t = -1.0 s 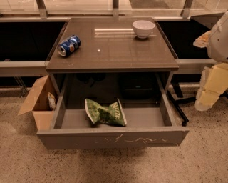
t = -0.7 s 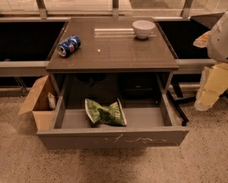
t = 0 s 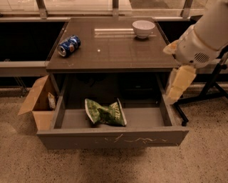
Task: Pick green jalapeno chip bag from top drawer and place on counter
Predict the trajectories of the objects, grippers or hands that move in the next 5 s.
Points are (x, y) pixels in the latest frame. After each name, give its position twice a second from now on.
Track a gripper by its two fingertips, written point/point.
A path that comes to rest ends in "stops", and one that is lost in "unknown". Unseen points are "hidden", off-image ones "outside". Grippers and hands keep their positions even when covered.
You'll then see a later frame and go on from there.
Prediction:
robot gripper with yellow fingers: (164, 51)/(169, 102) (144, 59)/(150, 105) (126, 69)/(133, 111) (120, 71)/(128, 112) (111, 78)/(121, 116) (104, 85)/(114, 121) (103, 89)/(113, 123) (106, 89)/(115, 121) (108, 89)/(116, 120) (107, 93)/(116, 121) (108, 96)/(115, 122)

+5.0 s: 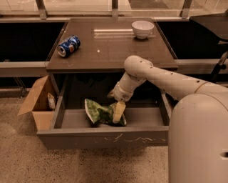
green jalapeno chip bag: (105, 113) (104, 111) (103, 109) (105, 101) (107, 91) (111, 86) (121, 71) (127, 53) (132, 37) (135, 39) (141, 53)
robot gripper with yellow fingers: (108, 96)/(115, 122) (107, 102)/(112, 117) (108, 104)/(109, 114) (110, 96)/(112, 105) (115, 85)/(116, 96) (119, 80)/(119, 92) (129, 64)/(129, 76) (135, 46)/(134, 59) (140, 31)/(138, 43) (141, 27)/(140, 43) (139, 25)/(141, 52)

